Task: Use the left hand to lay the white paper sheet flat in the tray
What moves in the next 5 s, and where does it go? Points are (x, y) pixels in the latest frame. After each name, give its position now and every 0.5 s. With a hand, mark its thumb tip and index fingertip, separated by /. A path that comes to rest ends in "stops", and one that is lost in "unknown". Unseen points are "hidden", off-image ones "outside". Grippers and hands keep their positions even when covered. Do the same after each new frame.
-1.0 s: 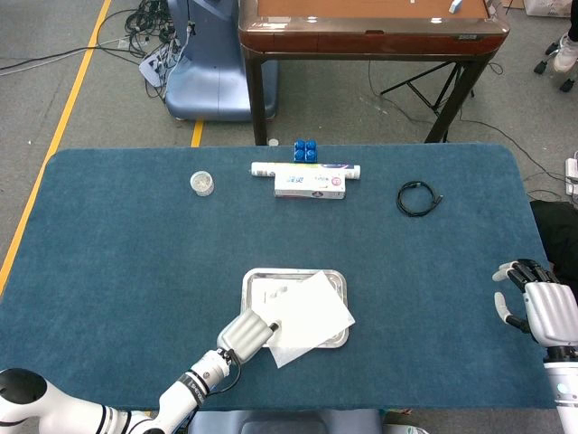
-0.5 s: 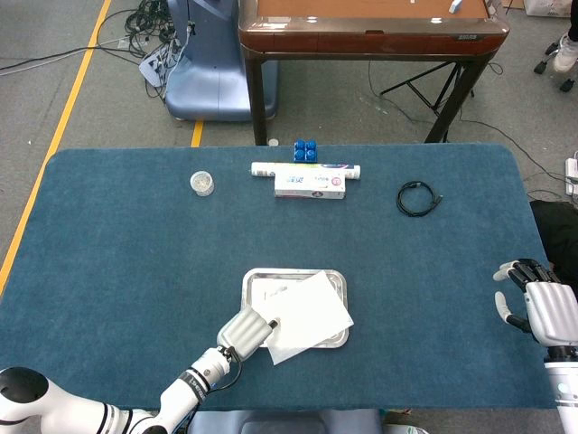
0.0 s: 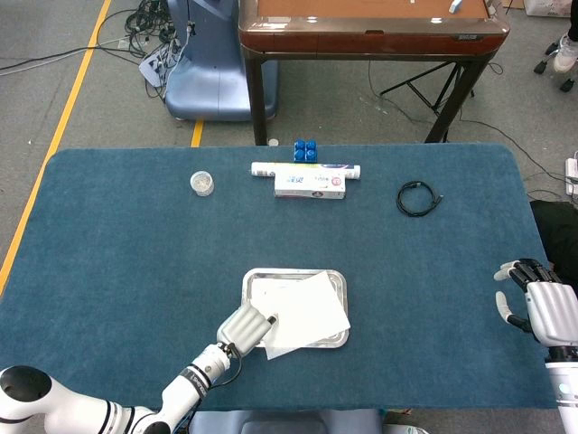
left robot hand: (275, 314)/(266, 308) (276, 311)/(267, 305) (276, 308)/(267, 303) (275, 305)/(266, 300) (275, 300)/(266, 297) (275, 297)/(265, 294) (274, 293)/(265, 291) (273, 289)/(264, 288) (273, 287)/(264, 287) (273, 285)/(264, 286) (278, 287)/(264, 288)

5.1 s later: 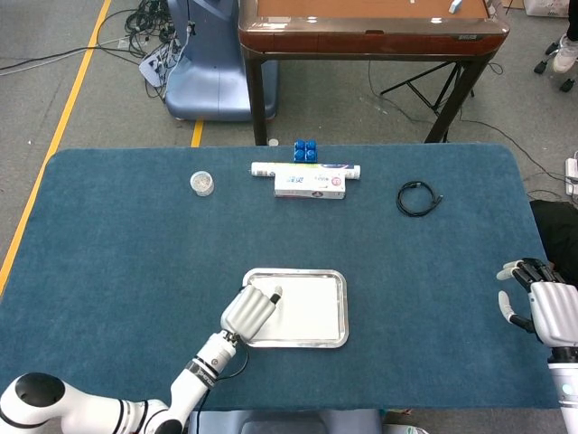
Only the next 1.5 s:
left robot hand: (279, 288)/(264, 288) (248, 263)/(231, 279) (167, 304)/(176, 281) (126, 329)/(128, 312)

